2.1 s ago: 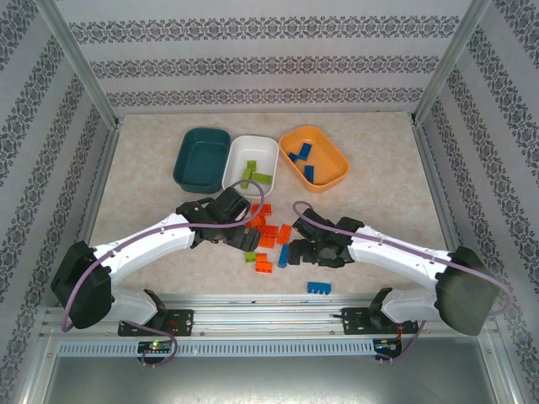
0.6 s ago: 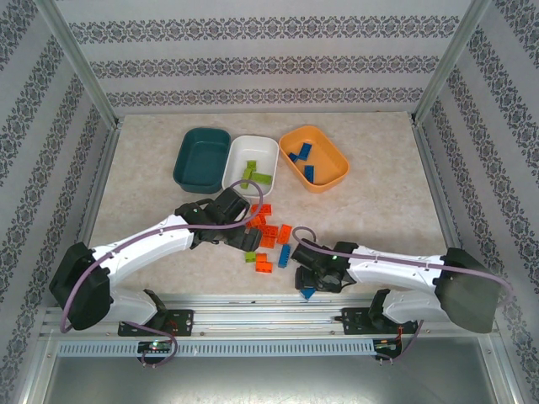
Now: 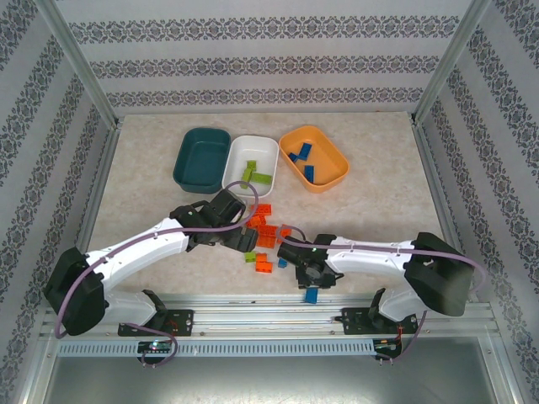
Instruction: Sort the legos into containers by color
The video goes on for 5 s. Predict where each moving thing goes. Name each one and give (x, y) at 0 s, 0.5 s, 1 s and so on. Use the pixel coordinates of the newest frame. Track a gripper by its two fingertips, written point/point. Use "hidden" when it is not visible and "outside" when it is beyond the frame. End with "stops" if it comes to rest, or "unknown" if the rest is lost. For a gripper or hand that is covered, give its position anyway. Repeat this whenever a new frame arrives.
long blue lego brick: (312, 292) (309, 260) (327, 181) (329, 165) (332, 174) stops
long blue lego brick: (284, 256) (284, 256) (284, 256) (284, 256) (284, 256) (284, 256) (283, 256) hidden hidden hidden (316, 164)
robot's left gripper: (222, 229)/(250, 239) (218, 229)/(246, 239) (220, 229)/(248, 239) (234, 237)/(260, 246) (266, 241)/(288, 251) (277, 247)/(293, 256) (280, 255)/(289, 260) (283, 253)/(288, 257) (291, 212)/(297, 215) (310, 143)/(315, 144) (310, 161)/(318, 160)
robot's right gripper: (306, 283)/(318, 283) (304, 251)/(314, 252) (333, 155)/(342, 159) (318, 152)/(334, 158) (322, 172)/(340, 179) (331, 228)/(349, 234) (329, 229)/(346, 236) (329, 229)/(347, 236) (328, 232)/(346, 240) (324, 238)/(341, 247) (324, 241)/(342, 250)

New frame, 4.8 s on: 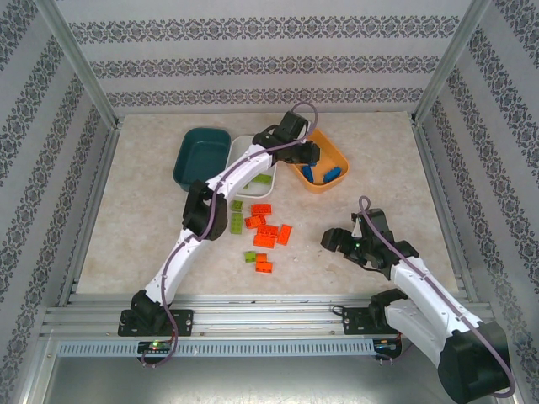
long blue lego brick: (312, 157) (323, 175) stops
robot's left gripper: (310, 155)/(316, 155) (312, 159)/(325, 156) (296, 159)/(316, 164) (237, 248)/(259, 257) (250, 257)/(276, 265) (257, 260)/(279, 267) (259, 262)/(276, 268) (257, 265)/(276, 271) (254, 261)/(269, 265) (196, 195)/(211, 194) (189, 174)/(203, 172)
robot's right gripper: (324, 240)/(342, 249) (323, 242)/(341, 251) (315, 243)/(333, 250) (306, 248)/(326, 254) (307, 249)/(327, 254) (309, 251)/(329, 256) (310, 251)/(330, 257) (310, 253)/(330, 258) (308, 249)/(329, 254) (279, 237)/(300, 239) (272, 236)/(291, 237)

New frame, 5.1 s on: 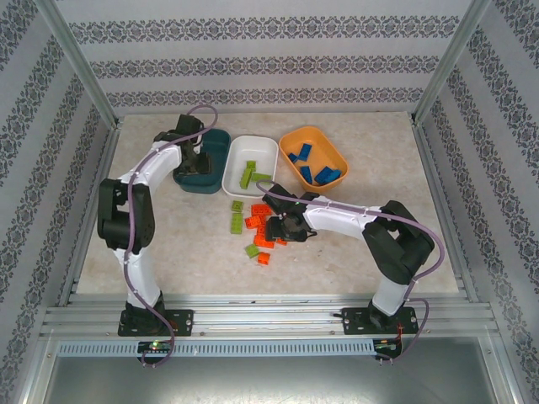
long orange lego brick: (285, 234) (285, 237) (289, 236) (293, 235) (279, 212) (241, 172) (213, 157) (201, 157) (194, 167) stops
robot's left gripper: (192, 172)/(206, 170) (195, 175)/(213, 174) (189, 162)/(211, 159) (180, 177)/(204, 174) (170, 200)/(200, 197) (163, 197)/(194, 196) (161, 195)/(192, 194) (160, 195)/(191, 195) (168, 197)/(197, 197) (208, 216)/(235, 223) (220, 225)/(243, 232)
robot's right gripper: (273, 236)/(291, 237) (278, 241)/(296, 241) (285, 240)/(305, 240) (287, 237)/(298, 236) (276, 216)/(285, 215) (231, 168)/(239, 168) (204, 154)/(212, 155) (202, 151)/(213, 153) (217, 151)/(234, 153) (279, 215)/(297, 215) (295, 232)/(313, 232)

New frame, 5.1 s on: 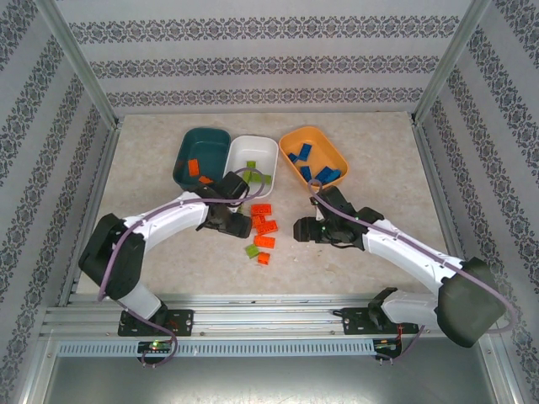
long green lego brick: hidden (237, 223) (235, 223) hidden hidden hidden hidden (264, 185) stops
robot's left gripper: (222, 225)/(244, 231) (225, 224)/(245, 229) (229, 225)/(242, 228) (231, 226)/(237, 228) (235, 189)/(242, 190) (241, 169)/(248, 170) (234, 172)/(252, 175) (213, 206)/(232, 208) (219, 213)/(240, 215) (222, 208)/(241, 210) (222, 207)/(238, 209)
robot's right gripper: (298, 232)/(316, 233) (300, 233)/(318, 235) (299, 234)/(317, 236) (296, 237)/(314, 238) (289, 241)/(307, 242) (287, 244)/(305, 244) (286, 245)/(305, 245) (283, 249)/(301, 249) (277, 249)/(296, 248) stops

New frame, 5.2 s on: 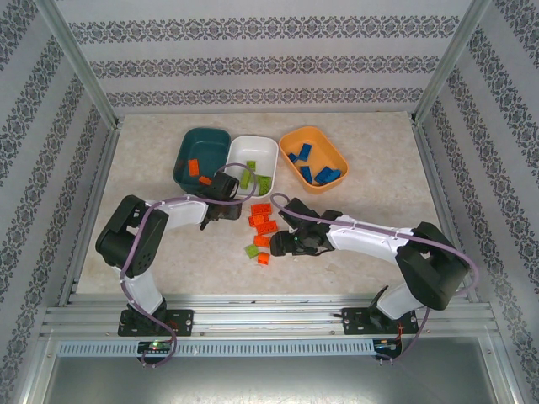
robot's left gripper: (223, 207)/(236, 209) (229, 206)/(237, 207) (224, 216)/(232, 217) (239, 165)/(248, 166) (236, 178)/(254, 181) (231, 233)/(252, 250) (240, 241)/(256, 258) (241, 241)/(250, 249) (222, 210)/(233, 214) (212, 210)/(226, 214) (201, 211)/(222, 216)
robot's right gripper: (276, 250)/(294, 249) (273, 251)/(291, 250) (269, 252)/(287, 250) (254, 249)/(273, 244) (281, 248)/(300, 245) (284, 246)/(303, 244) (286, 246)/(305, 244) (285, 246)/(304, 245) (267, 262)/(286, 258) (258, 266)/(275, 262) (265, 262)/(273, 260)

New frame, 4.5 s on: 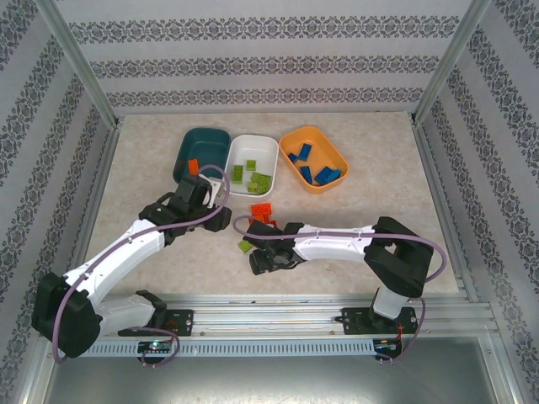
robot's left gripper: (211, 210)/(226, 214) (201, 211)/(222, 216) (198, 216)/(222, 222) (196, 217)/(221, 223) (195, 218)/(220, 224) (182, 219)/(212, 223) (188, 229)/(217, 234) (215, 237)/(241, 246) (232, 240)/(251, 253) (239, 238)/(253, 249) (241, 242)/(251, 249)
robot's right gripper: (258, 266)/(275, 262) (265, 262)/(273, 260) (260, 259)/(278, 255) (255, 256)/(272, 252) (260, 253)/(269, 251) (229, 202)/(238, 203) (198, 171)/(212, 173) (246, 177)/(261, 180) (286, 228)/(302, 230) (290, 230)/(307, 232) (287, 237)/(304, 238)

